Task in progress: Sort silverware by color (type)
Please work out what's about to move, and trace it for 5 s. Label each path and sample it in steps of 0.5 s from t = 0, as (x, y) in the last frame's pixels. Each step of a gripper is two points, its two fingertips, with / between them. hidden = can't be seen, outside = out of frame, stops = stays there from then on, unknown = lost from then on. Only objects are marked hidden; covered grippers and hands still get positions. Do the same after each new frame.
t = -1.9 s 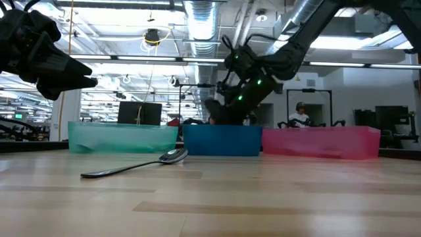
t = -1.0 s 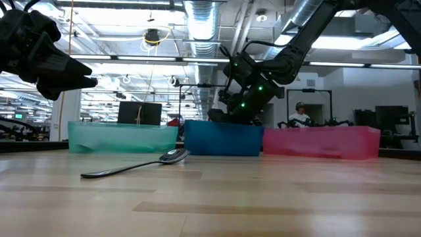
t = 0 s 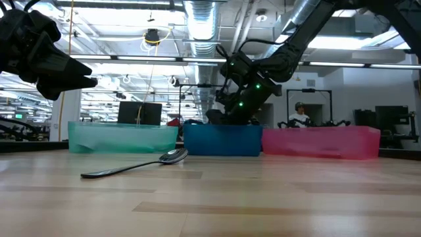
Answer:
metal spoon: (139, 165) (139, 165) (139, 165) (139, 165) (139, 165) (136, 166) (122, 166) (136, 160) (173, 151) (214, 150) (229, 151)
robot's right gripper: (213, 143)/(219, 143) (196, 89)/(201, 90) (171, 24)/(171, 26) (162, 119)/(169, 119) (170, 130)/(182, 131) (171, 149)/(184, 148) (169, 166)/(178, 165) (176, 166)/(182, 166) (217, 180)/(222, 178) (260, 181)/(265, 175) (264, 165)/(266, 156)

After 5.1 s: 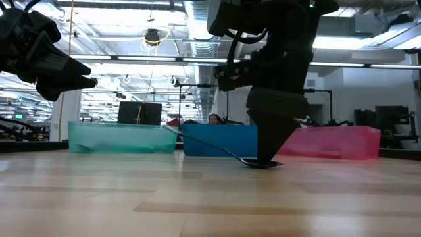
metal spoon: (230, 151) (235, 160) (237, 161) (237, 161) (237, 161) (237, 161) (235, 161) (235, 148) (235, 113) (229, 99) (217, 97)
robot's right gripper: (265, 165)/(267, 155) (262, 150)/(263, 145) (226, 115)/(238, 115) (217, 128)/(231, 123) (219, 142)/(234, 138) (226, 165)/(239, 161) (233, 166)/(235, 166) (235, 162)/(236, 161) (224, 112)/(225, 113) (217, 98)/(218, 99) (208, 98)/(208, 99)

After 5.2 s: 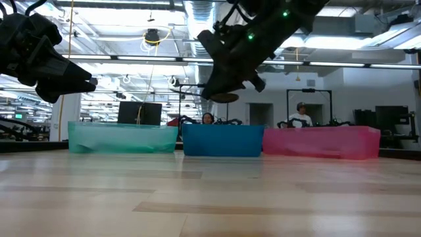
metal spoon: (211, 96) (210, 97) (219, 101) (227, 105) (234, 110) (233, 103) (232, 113) (231, 122) (231, 122) hidden hidden
robot's right gripper: (204, 97)/(205, 97) (205, 96)/(205, 97) (214, 100)/(214, 100) (224, 104)/(224, 104) (231, 110)/(232, 110) (232, 112)/(233, 112) (231, 99)/(231, 99) (229, 125)/(230, 125) (227, 120)/(227, 120) (226, 133)/(227, 132) (223, 136)/(223, 136)

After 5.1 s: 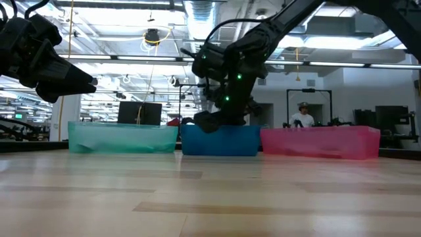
robot's left gripper: (95, 90)/(92, 82) (95, 90)/(92, 82) (95, 90)/(92, 82) (95, 90)/(91, 82) (95, 90)/(91, 82) (94, 90)/(90, 82) (95, 88)/(91, 78) (95, 82)/(91, 69) (99, 65)/(94, 48) (103, 14)/outside (97, 18)/outside
robot's right gripper: (223, 137)/(223, 137) (216, 145)/(216, 145) (214, 136)/(214, 136) (214, 138)/(215, 138) (212, 136)/(216, 137) (219, 95)/(224, 97) (254, 52)/(257, 55) (291, 19)/(290, 24) (305, 8)/(303, 16) outside/(319, 3) outside/(343, 1)

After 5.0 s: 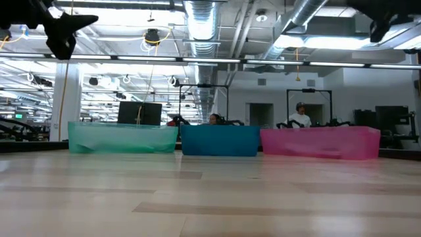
robot's left gripper: (97, 18)/outside (96, 50)/(88, 32) (90, 41)/(76, 22) (91, 41)/(77, 24) (87, 38)/(71, 20) (95, 45)/(83, 31) stops
robot's right gripper: outside/(343, 1) (343, 8)/(339, 17) (331, 43)/(328, 51) (338, 60)/(332, 65) (339, 63)/(333, 68) stops

